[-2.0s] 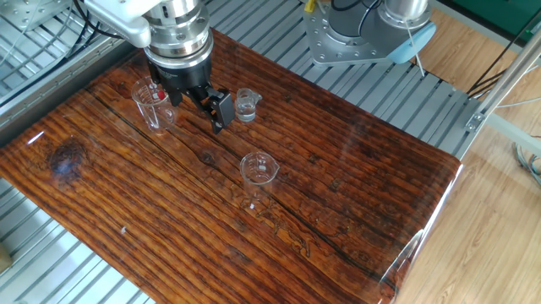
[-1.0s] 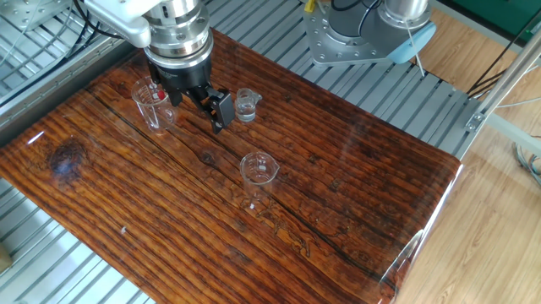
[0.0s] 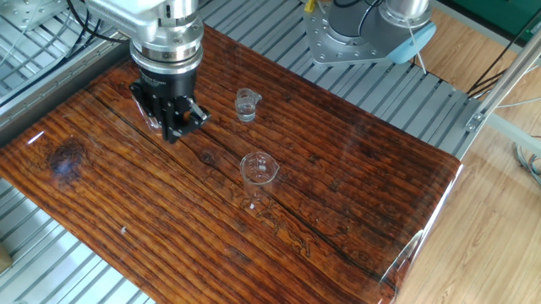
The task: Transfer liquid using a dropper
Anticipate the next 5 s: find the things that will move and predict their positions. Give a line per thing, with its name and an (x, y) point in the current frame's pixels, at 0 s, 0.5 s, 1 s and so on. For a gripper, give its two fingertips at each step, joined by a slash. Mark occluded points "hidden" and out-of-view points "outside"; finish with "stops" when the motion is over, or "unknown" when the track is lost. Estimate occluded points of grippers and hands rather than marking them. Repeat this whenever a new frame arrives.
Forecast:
gripper: (174, 138)/(173, 137) (174, 123)/(173, 122) (175, 94)/(174, 94) (162, 85)/(161, 85) (161, 80)/(156, 79) (175, 84)/(149, 81) (168, 98)/(148, 96) (161, 96)/(140, 93) (168, 95)/(147, 92) stops

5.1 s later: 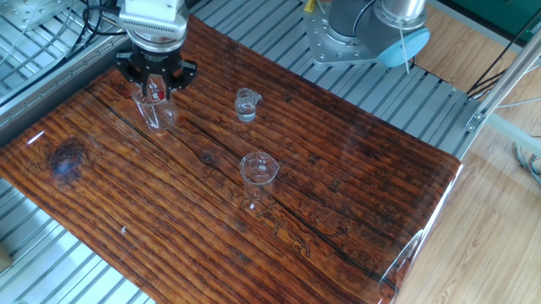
gripper: (169, 96)/(147, 93) (171, 91)/(147, 89) (174, 92)/(147, 89) (177, 92)/(149, 90) (173, 97)/(146, 94) (167, 105)/(141, 103) (171, 104)/(146, 101) (176, 98)/(151, 95) stops

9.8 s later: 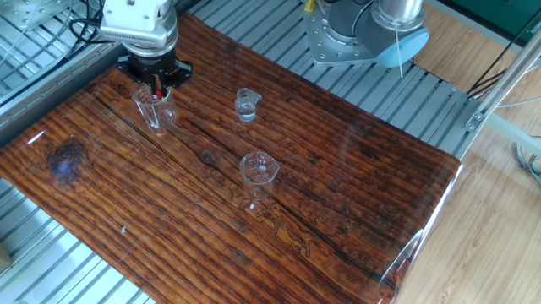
gripper: (167, 93)/(156, 92) (170, 94)/(152, 92) (173, 95)/(153, 93) (175, 100)/(158, 98) (177, 99)/(159, 96) (178, 94)/(161, 92) (177, 93)/(160, 90) (179, 97)/(162, 93) (176, 96)/(161, 92) stops

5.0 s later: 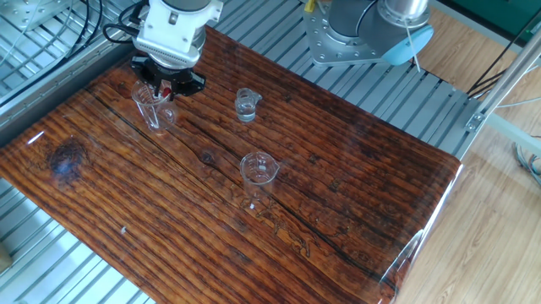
gripper: (174, 98)/(159, 93) (173, 98)/(159, 93) (172, 99)/(158, 94) (173, 100)/(159, 95) (173, 99)/(159, 95) (173, 99)/(160, 94) (172, 100)/(160, 95) (170, 99)/(162, 96) (167, 98)/(162, 96) (165, 96)/(164, 95) (163, 89)/(162, 88)

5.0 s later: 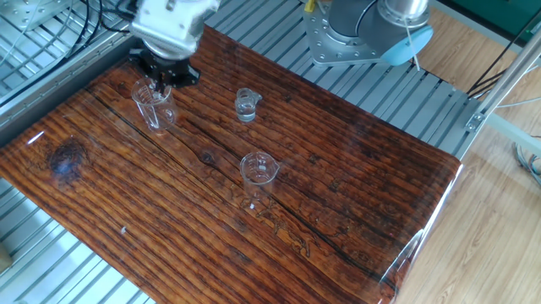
glass dropper with red bulb: (159, 99) (160, 81) (160, 78) (160, 78) (170, 77) (197, 75) (224, 73) (234, 73) (234, 75) stops
gripper: (163, 89)/(162, 89) (163, 73)/(162, 72) (173, 59)/(172, 59) (188, 54)/(186, 54) (212, 52)/(211, 52) (231, 52)/(230, 51) (234, 54)/(233, 54) (230, 56)/(229, 56) (231, 58)/(230, 58) stops

